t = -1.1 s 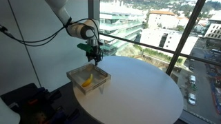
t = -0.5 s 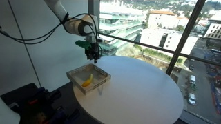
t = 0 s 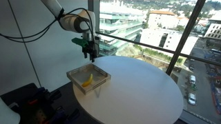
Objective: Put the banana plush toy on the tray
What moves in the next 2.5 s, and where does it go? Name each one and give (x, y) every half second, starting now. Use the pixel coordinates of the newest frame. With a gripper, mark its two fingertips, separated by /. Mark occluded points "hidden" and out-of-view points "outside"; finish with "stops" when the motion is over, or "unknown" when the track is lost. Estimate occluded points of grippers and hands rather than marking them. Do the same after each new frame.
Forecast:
gripper: (93, 62)/(86, 58) (90, 61)/(83, 58) (87, 60)/(80, 56) (84, 59)/(78, 55) (83, 57)/(76, 54) (82, 58)/(75, 54)

